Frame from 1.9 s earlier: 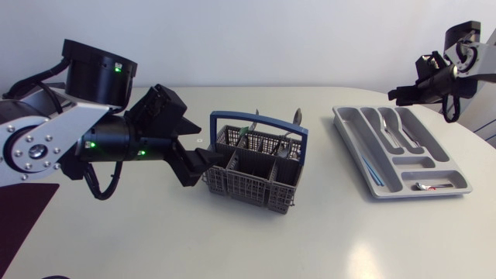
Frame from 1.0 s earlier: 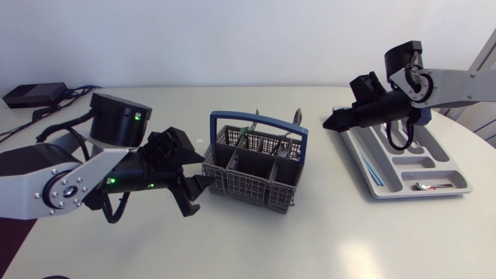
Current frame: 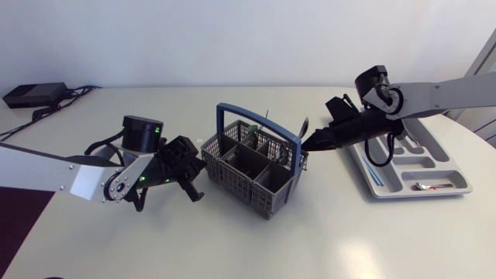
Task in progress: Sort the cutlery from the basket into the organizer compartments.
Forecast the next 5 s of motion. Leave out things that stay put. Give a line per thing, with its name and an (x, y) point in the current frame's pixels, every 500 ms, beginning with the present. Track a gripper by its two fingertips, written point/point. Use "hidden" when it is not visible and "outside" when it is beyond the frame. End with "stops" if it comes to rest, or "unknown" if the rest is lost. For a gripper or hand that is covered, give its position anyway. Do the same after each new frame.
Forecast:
large metal spoon: (281, 164) (271, 172) (267, 175) (267, 175) (267, 175) (265, 173) (260, 168) (243, 149) (225, 142) (230, 158) (251, 182)
small metal spoon: (290, 169) (283, 182) (281, 188) (281, 188) (281, 188) (281, 188) (281, 188) (281, 188) (281, 188) hidden hidden
robot's left gripper: (206, 169)/(207, 170) (203, 157)/(204, 158) (222, 157)/(230, 174) (251, 159)/(260, 178) (260, 163)/(269, 179) (262, 166)/(271, 181) (250, 160)/(258, 176) (236, 150)/(243, 168) (203, 131)/(208, 151) (226, 175)/(226, 175) (241, 195)/(241, 195)
robot's right gripper: (298, 152)/(298, 152) (301, 165)/(301, 165) (322, 169)/(331, 164) (331, 177)/(340, 170) (329, 180)/(338, 171) (330, 182)/(339, 173) (326, 185)/(335, 175) (322, 186)/(331, 173) (315, 194)/(323, 167) (290, 214)/(293, 171) (260, 222)/(262, 185)

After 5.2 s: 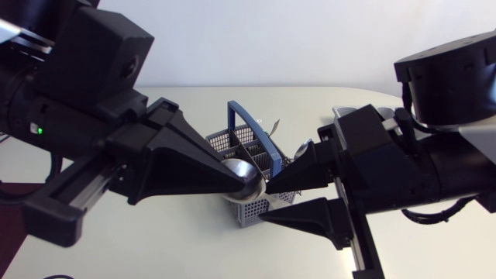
large metal spoon: (260, 191) (257, 189) (289, 184) (330, 156) (372, 127) (383, 118) (379, 122) (380, 127) stops
robot's left gripper: (243, 198)/(243, 198) (238, 187)/(238, 188) (218, 103)/(223, 115) (193, 93)/(220, 114) (195, 113)/(225, 137) (196, 114)/(226, 138) (196, 125)/(224, 151) (194, 126)/(223, 152) (186, 136)/(214, 163) (200, 145)/(225, 177) (246, 122)/(272, 156)
robot's right gripper: (256, 220)/(258, 194) (255, 207)/(256, 205) (292, 200)/(292, 200) (372, 136)/(372, 136) (388, 123)/(388, 123) (383, 119)/(383, 119) (374, 125)/(374, 125) (372, 129)/(378, 128) (361, 117)/(373, 115) (337, 128)/(349, 123) (338, 152)/(350, 145)

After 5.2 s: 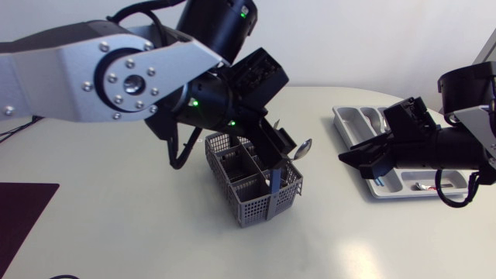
grey cutlery basket with blue handle: (254, 170) (254, 170) (254, 170) (247, 172) (242, 174) stops
small metal spoon: (281, 188) (281, 188) (281, 188) (264, 195) (250, 202) (247, 204) (247, 204) (247, 204) hidden hidden hidden
robot's left gripper: (266, 120)/(292, 154) (235, 114)/(256, 140) (196, 140)/(201, 144) (206, 150)/(207, 151) (221, 144)/(222, 145) (193, 134)/(199, 142) (199, 157)/(206, 169) (197, 167)/(204, 180) stops
robot's right gripper: (337, 160)/(350, 152) (326, 173)/(338, 165) (308, 172)/(311, 171) (290, 179)/(290, 179) (274, 198)/(274, 198) (293, 206)/(297, 198) (263, 214)/(269, 204) (248, 211)/(255, 201) (242, 196)/(250, 187) (242, 201)/(251, 192) (245, 202)/(247, 200)

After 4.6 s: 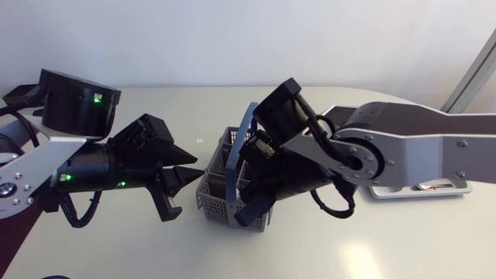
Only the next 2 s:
small metal spoon: hidden hidden (261, 183) (293, 179) (324, 175)
robot's right gripper: (242, 202)/(251, 193) (245, 202)/(247, 200) (249, 185)/(249, 185) (278, 169)/(278, 169) (369, 175)/(369, 175)

